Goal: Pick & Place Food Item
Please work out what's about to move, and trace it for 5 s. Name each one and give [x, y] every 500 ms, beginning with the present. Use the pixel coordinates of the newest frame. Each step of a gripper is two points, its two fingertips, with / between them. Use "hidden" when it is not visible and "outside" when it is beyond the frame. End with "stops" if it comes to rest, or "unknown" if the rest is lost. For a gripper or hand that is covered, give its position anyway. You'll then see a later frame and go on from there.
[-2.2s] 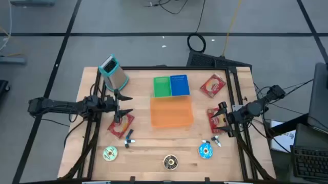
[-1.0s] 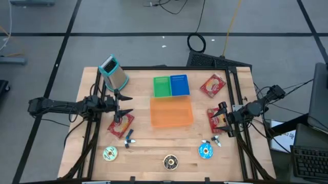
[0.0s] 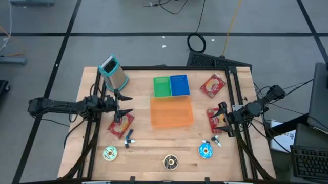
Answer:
robot's right gripper: [213, 129]/[210, 120] [213, 129]/[210, 120] [213, 129]/[210, 120] [213, 129]/[210, 120] [216, 131]/[211, 122] [220, 127]/[214, 119] [211, 106]/[212, 99] [206, 94]/[212, 87] [204, 94]/[210, 89] [205, 93]/[211, 88] [206, 96]/[211, 91]

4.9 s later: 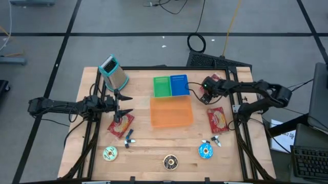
red snack packet: [213, 85] [212, 86] [212, 85] [206, 78] [197, 71] [186, 84] [176, 98] [182, 104] [185, 106] stops
robot's right gripper: [206, 96]/[211, 91] [207, 95]/[211, 92] [208, 92]/[209, 92] [204, 80]/[204, 80] [198, 73]/[198, 73] [186, 79]/[186, 79] [179, 101]/[179, 101] [185, 105]/[185, 105] [185, 108]/[185, 108] stops

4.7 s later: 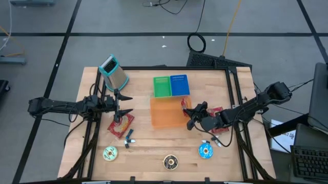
red snack packet: [185, 107] [184, 107] [179, 109] [173, 111] stops
robot's right gripper: [184, 109]/[184, 109] [184, 110]/[184, 109] [183, 110]/[184, 108] [180, 114]/[182, 110] [186, 139]/[184, 128] [196, 148]/[194, 137] [205, 150]/[203, 139] [212, 147]/[211, 137] [217, 145]/[221, 137] [217, 143]/[222, 136] [219, 142]/[221, 138]

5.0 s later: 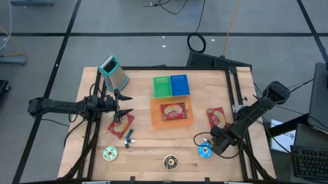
robot's right gripper: [219, 142]/[221, 138] [221, 146]/[222, 145] [213, 150]/[213, 148] [196, 140]/[196, 137] [182, 120]/[182, 117] [177, 93]/[178, 91] [177, 85]/[178, 83] stops

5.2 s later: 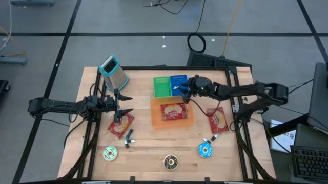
red snack packet: [218, 120] [218, 120] [218, 120] [218, 120] [218, 120] [218, 120] [218, 120] [217, 120] [216, 119] [214, 117] [213, 116]
robot's right gripper: [179, 89]/[181, 85] [183, 108]/[184, 103] [194, 134]/[192, 129] [208, 145]/[206, 137] [210, 130]/[212, 125] [207, 115]/[209, 110] [210, 114]/[212, 110] [211, 114]/[213, 111] [209, 112]/[209, 112] [205, 103]/[205, 103] [196, 118]/[196, 118]

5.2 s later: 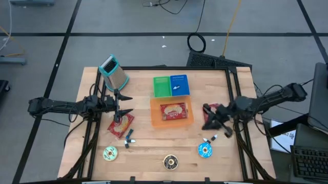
small black and white tube: [214, 137] hidden hidden hidden hidden hidden hidden hidden [182, 97] [182, 85] [181, 84]
robot's right gripper: [203, 130]/[203, 129] [216, 163]/[205, 153] [215, 145]/[214, 137] [214, 142]/[213, 135] [214, 140]/[213, 136] [213, 139]/[213, 137] [207, 143]/[206, 141] [187, 127]/[187, 125] [181, 92]/[181, 91] [180, 84]/[181, 82] [179, 84]/[180, 82]

